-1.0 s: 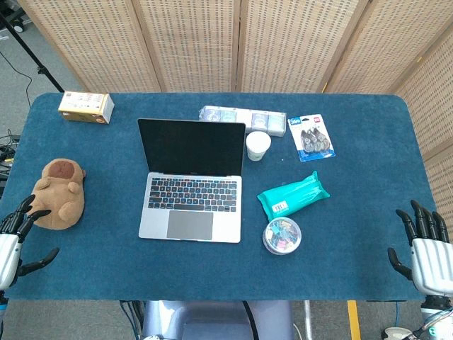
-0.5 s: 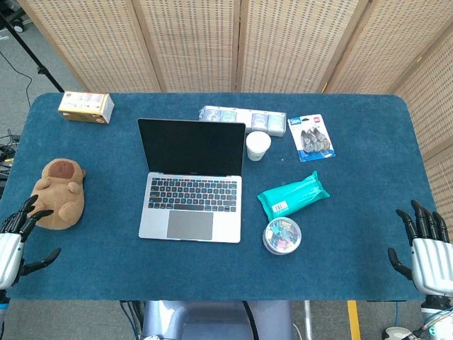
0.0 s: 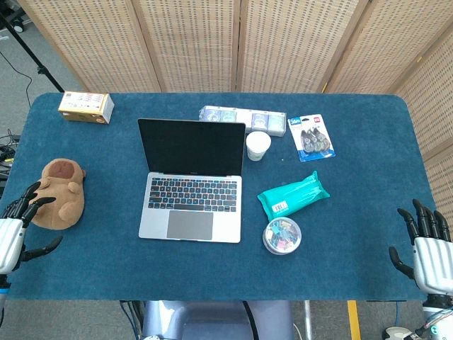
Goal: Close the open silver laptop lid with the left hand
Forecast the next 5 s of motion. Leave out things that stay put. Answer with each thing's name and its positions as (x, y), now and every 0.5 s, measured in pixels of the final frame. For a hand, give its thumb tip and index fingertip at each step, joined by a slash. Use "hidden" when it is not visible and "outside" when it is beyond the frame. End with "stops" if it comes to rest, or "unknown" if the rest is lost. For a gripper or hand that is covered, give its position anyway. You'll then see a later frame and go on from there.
left robot hand: (62, 237)/(55, 199) (81, 210)/(79, 166) (96, 172)/(102, 127) (122, 162)/(133, 118) (157, 159)/(170, 118) (162, 160)/(174, 119) (165, 159)/(179, 119) (164, 152)/(178, 114) (169, 150)/(183, 112) (177, 153)/(190, 115) (180, 161)/(192, 123)
right robot hand: (391, 247)/(399, 209) (389, 248)/(395, 210) (389, 250)/(396, 212) (390, 251)/(396, 213) (394, 253)/(400, 215) (402, 259)/(410, 221) (406, 262)/(415, 224) (407, 262)/(416, 223) (410, 260)/(420, 222) stops

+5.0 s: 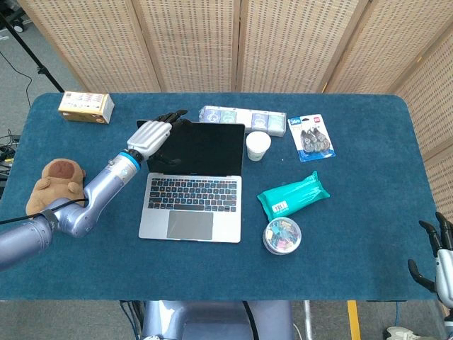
silver laptop: (192, 181) (192, 183) (192, 188) (191, 193) (191, 203) (191, 208) stops
left robot hand: (180, 161)/(192, 123) (179, 166)/(190, 128) (183, 176)/(196, 139) (185, 188)/(198, 149) (188, 205)/(203, 168) (190, 222)/(207, 186) (191, 233)/(207, 197) (191, 241)/(206, 207) (193, 248)/(207, 215) (191, 251)/(205, 221) (190, 256)/(204, 227)
right robot hand: (410, 260)/(420, 222) (410, 259)/(419, 222) (408, 260)/(418, 222) (408, 260)/(417, 222) (405, 261)/(413, 223) (402, 265)/(408, 227) (401, 273)/(404, 234) (401, 278)/(403, 239) (403, 283)/(403, 244) (406, 290)/(405, 254) (408, 291)/(406, 255)

